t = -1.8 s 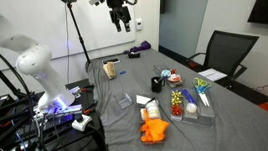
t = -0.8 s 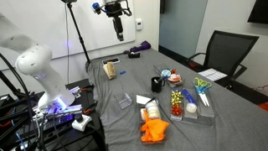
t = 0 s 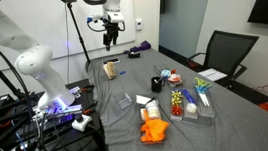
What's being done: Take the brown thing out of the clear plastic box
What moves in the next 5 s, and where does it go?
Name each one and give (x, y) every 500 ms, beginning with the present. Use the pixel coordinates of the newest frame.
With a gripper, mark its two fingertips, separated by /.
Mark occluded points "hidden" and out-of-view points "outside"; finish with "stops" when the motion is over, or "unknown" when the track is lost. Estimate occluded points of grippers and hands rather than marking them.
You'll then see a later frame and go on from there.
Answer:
gripper: (109, 50)/(114, 45) (107, 53)/(114, 47) (107, 53)/(115, 47) (108, 58)/(117, 54) (109, 63)/(118, 59) (108, 65)/(117, 62) (107, 66)/(115, 65) (106, 67)/(115, 65) (107, 68)/(115, 66) (109, 68)/(113, 67) (108, 69)/(113, 68)

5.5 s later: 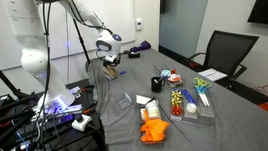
gripper: (106, 68)/(115, 67) (106, 69)/(114, 67) (105, 69)/(113, 67) (107, 68)/(115, 66) (108, 69)/(115, 67) (106, 69)/(114, 67) (106, 68)/(114, 67) (106, 68)/(113, 66) (105, 67)/(112, 66) (105, 68)/(109, 67) (104, 66)/(108, 65)

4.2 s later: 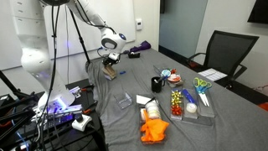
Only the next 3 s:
brown wooden block: (110, 70) (109, 69) (108, 67) (108, 63) (115, 61) (124, 64) (128, 70)
gripper: (105, 67)/(111, 66) (105, 68)/(109, 67) (103, 64)/(108, 63) (103, 59)/(107, 58) (109, 58)/(114, 56) (120, 63)/(125, 61) (125, 69)/(130, 67)

